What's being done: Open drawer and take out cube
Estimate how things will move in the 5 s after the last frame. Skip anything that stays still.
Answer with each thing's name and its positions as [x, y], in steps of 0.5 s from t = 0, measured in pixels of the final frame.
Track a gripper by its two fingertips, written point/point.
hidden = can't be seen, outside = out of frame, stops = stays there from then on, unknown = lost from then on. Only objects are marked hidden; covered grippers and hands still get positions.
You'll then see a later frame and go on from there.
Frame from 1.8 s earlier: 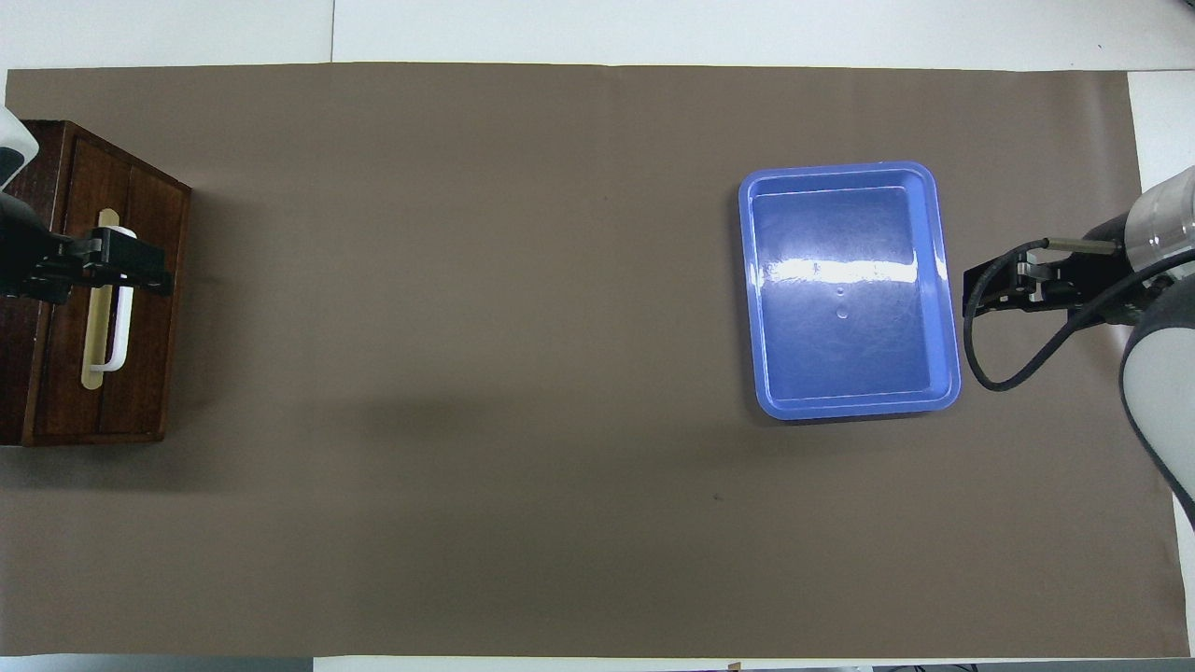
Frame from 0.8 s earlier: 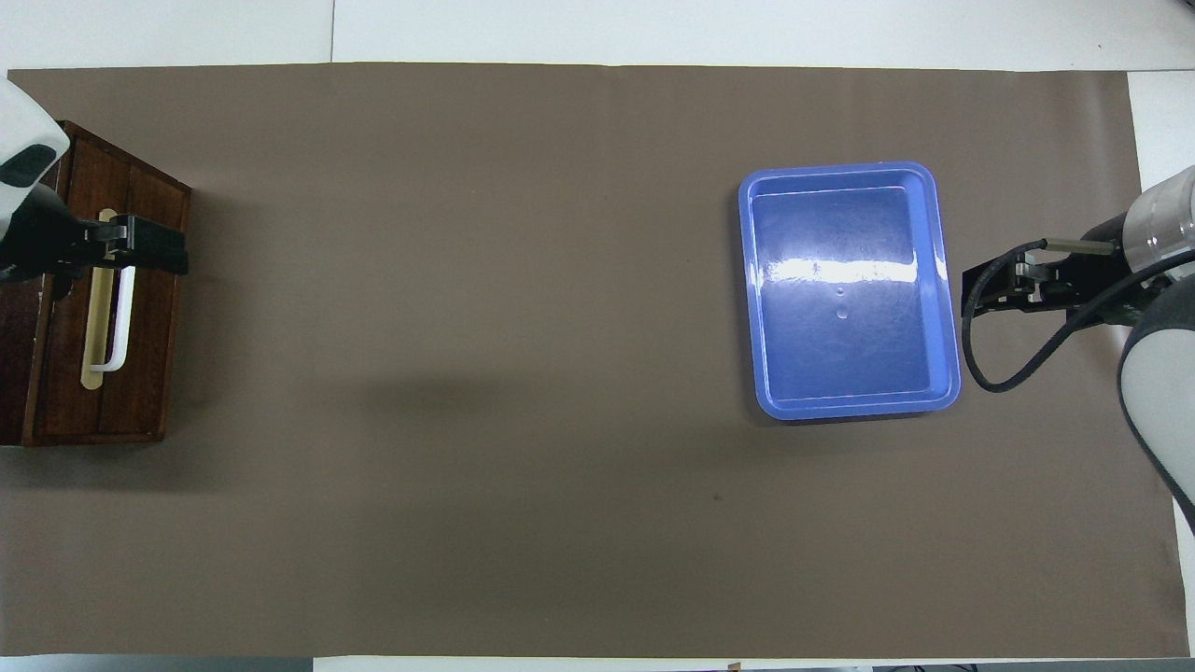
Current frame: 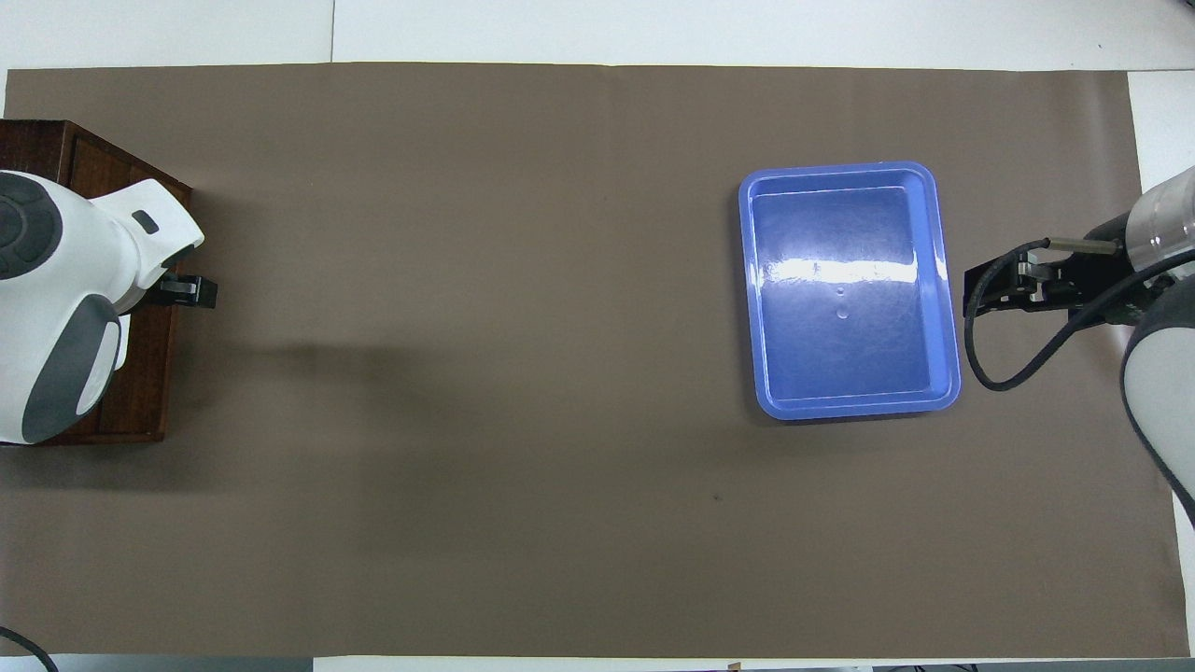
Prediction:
wooden drawer with white handle: [93, 286] [93, 286] [97, 286] [121, 286] [144, 286] stops
yellow cube: hidden hidden hidden hidden hidden hidden [166, 329] [166, 329] [166, 329] [166, 328] [157, 306]
robot's left gripper: [188, 295]/[96, 284] [202, 298]/[116, 283] [219, 283]/[135, 271] [307, 270]/[228, 265] [339, 268]/[262, 265] [325, 224]/[238, 238] [158, 200]/[85, 260] [153, 255]/[107, 325] [172, 277]/[131, 345] [177, 296]/[153, 337] [143, 281]/[117, 323]

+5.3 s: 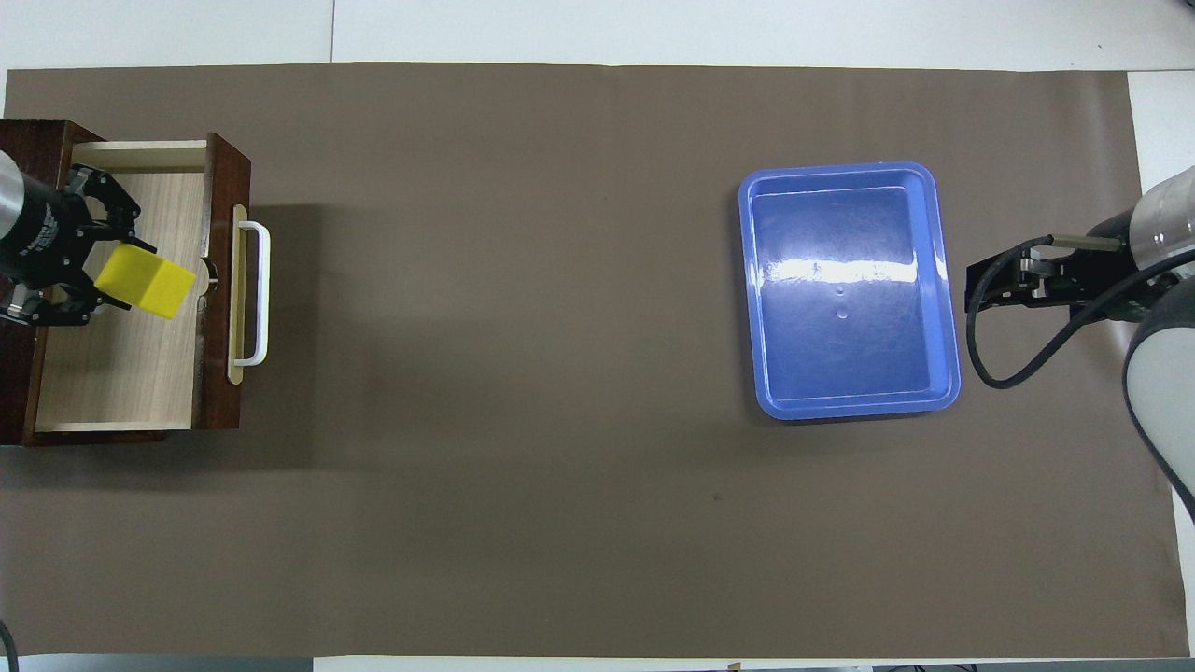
yellow cube: [146, 280] [282, 264] [399, 260] [425, 273] [435, 280] [435, 280] [437, 282] [437, 284] [437, 286] [439, 287] [455, 303]
robot's left gripper: [149, 249]/[126, 297] [298, 225]/[300, 276] [388, 239]/[396, 288] [398, 253]/[407, 302] [407, 262]/[416, 310] [407, 263]/[416, 310] [409, 265]/[417, 312] [409, 266]/[417, 312] [410, 268]/[418, 314] [412, 270]/[420, 317] [434, 285]/[440, 332]
robot's right gripper: [1070, 313]/[972, 302] [1070, 313]/[972, 302] [1070, 313]/[972, 302] [1070, 313]/[972, 302] [1067, 312]/[970, 299] [931, 313]/[860, 265] [725, 334]/[683, 264] [609, 350]/[589, 271] [526, 355]/[515, 281] [516, 352]/[506, 278] [498, 361]/[488, 286]

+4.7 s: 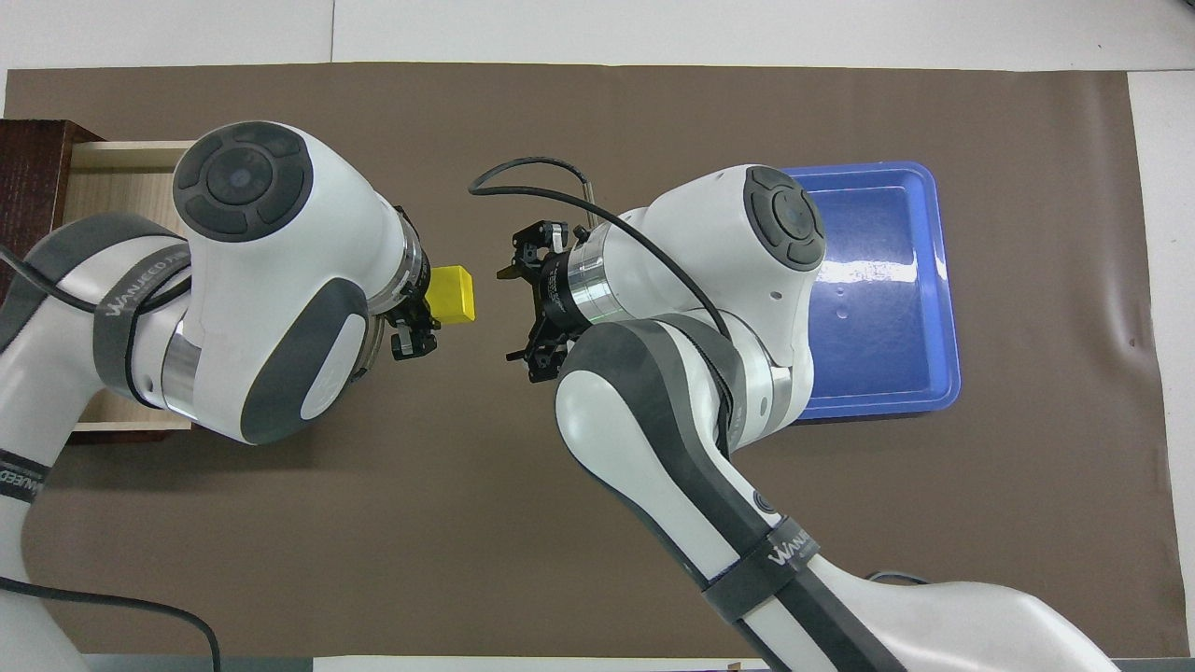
wooden drawer with white handle: [146, 286] [146, 286] [146, 286] [146, 286] [146, 286] [146, 286] [146, 286] [146, 286] [133, 286] [110, 286] [96, 286]
yellow cube: [446, 295] [460, 309] [468, 319] [470, 321] [470, 320] [472, 316] [499, 291] [748, 240] [845, 258] [862, 289] [853, 301]
robot's left gripper: [421, 277]/[428, 323] [431, 288]/[437, 334] [446, 303]/[451, 349] [444, 304]/[450, 351] [445, 303]/[450, 349] [436, 287]/[443, 352] [320, 241]/[326, 323] [257, 249]/[254, 325] [171, 243]/[168, 320] [108, 246]/[106, 323] [85, 251]/[81, 328]
robot's right gripper: [513, 354]/[503, 279] [490, 360]/[482, 286] [474, 368]/[466, 296] [469, 352]/[464, 302] [469, 350]/[465, 301] [473, 343]/[469, 296] [552, 284]/[552, 237] [817, 241]/[816, 197] [850, 305]/[847, 266] [851, 320]/[849, 282] [840, 326]/[835, 288]

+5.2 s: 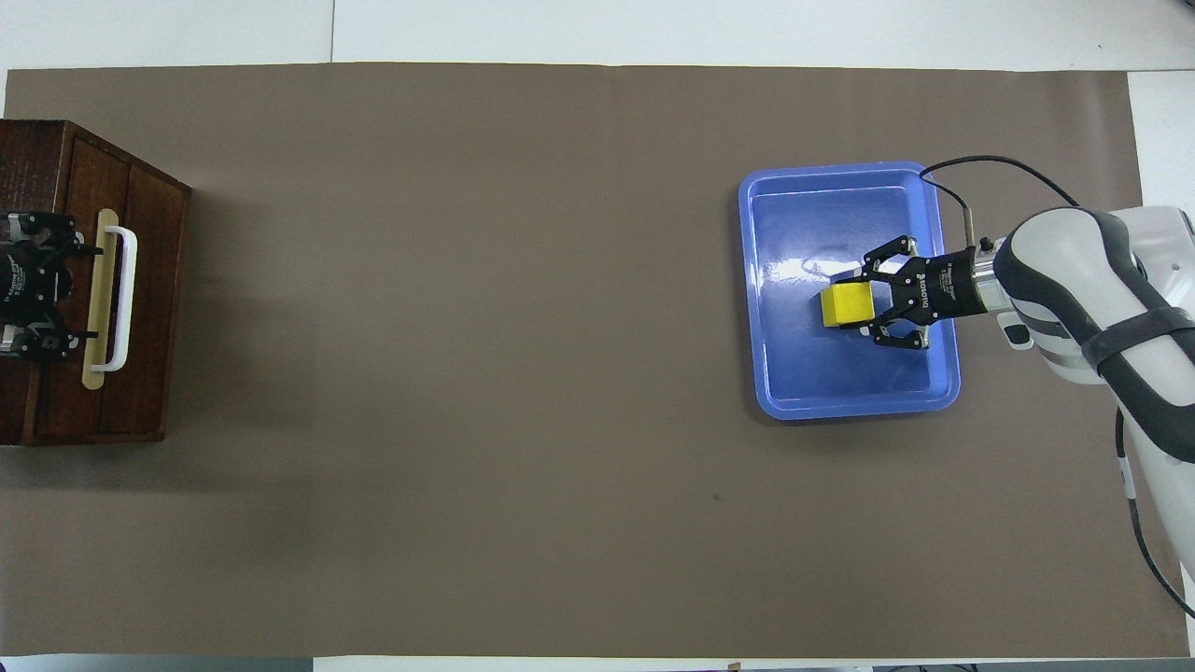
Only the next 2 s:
robot's left gripper: [83, 250]/[73, 328] [99, 268]/[33, 344] [125, 310]/[26, 352] [158, 312]/[58, 337] [142, 309]/[39, 327]
robot's right gripper: [836, 329]/[830, 287] [871, 319]/[851, 250] [988, 325]/[920, 262] [1066, 329]/[966, 312] [1078, 326]/[975, 324]

